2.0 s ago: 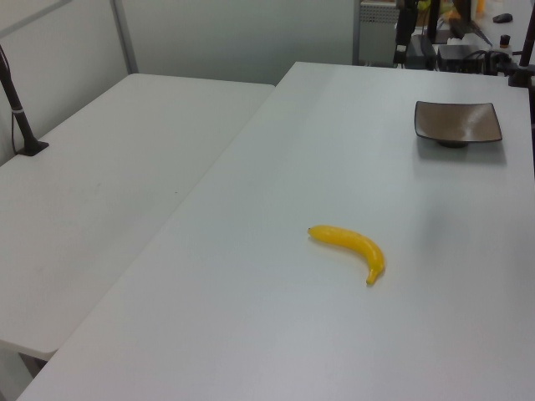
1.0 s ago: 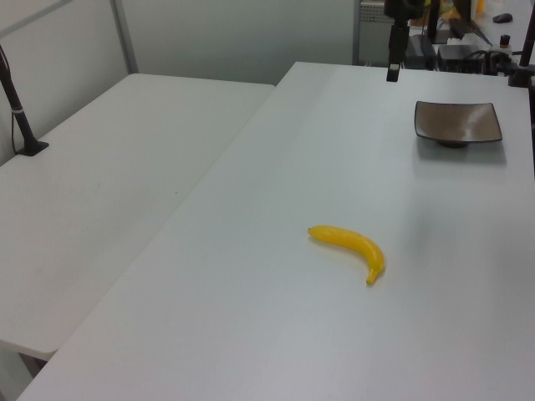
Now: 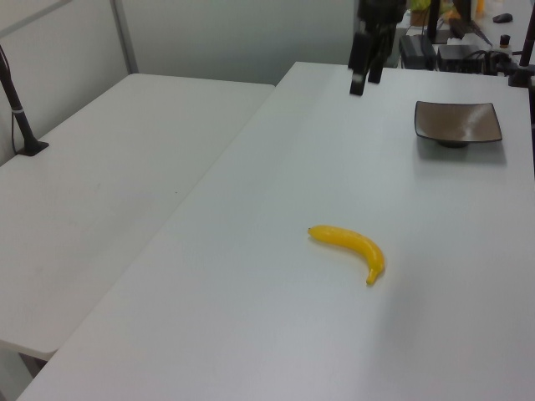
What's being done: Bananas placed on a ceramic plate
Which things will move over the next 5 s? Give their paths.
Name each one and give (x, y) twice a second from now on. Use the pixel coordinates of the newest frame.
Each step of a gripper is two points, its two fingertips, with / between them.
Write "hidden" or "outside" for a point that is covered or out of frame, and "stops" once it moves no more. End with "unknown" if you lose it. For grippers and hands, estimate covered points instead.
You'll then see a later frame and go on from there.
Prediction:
yellow banana: (354, 245) (354, 245) (354, 245) (354, 245) (354, 245) (354, 245) (353, 245) (352, 244) (356, 232) (375, 169) (407, 116)
gripper: (372, 84)/(356, 95) (366, 139)/(346, 156) (365, 183)/(345, 202) (353, 202)/(333, 221) (354, 218)/(335, 238) (351, 228)/(335, 246) (351, 234)/(339, 247) (349, 237)/(342, 245) (352, 224)/(346, 232) (370, 165)/(365, 172) (401, 113)/(399, 119)

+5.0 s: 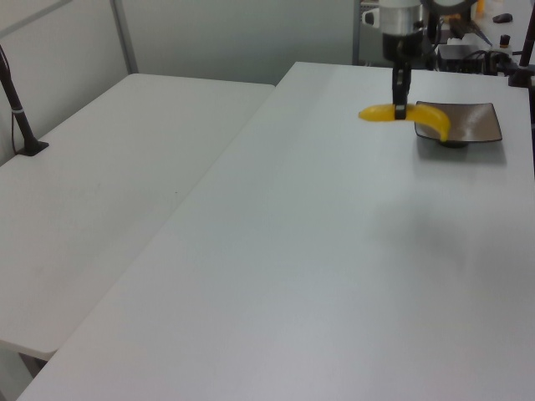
yellow banana: (408, 115) (432, 86) (446, 87) (450, 101) (452, 111) (455, 116) (454, 123) stops
gripper: (401, 112)/(400, 118) (423, 85)/(424, 90) (437, 87)/(440, 91) (442, 100)/(444, 104) (445, 112)/(446, 116) (449, 112)/(451, 117) (449, 104)/(452, 114) (446, 79)/(447, 89) (439, 51)/(434, 63) (420, 64)/(413, 78) (399, 74)/(395, 90)

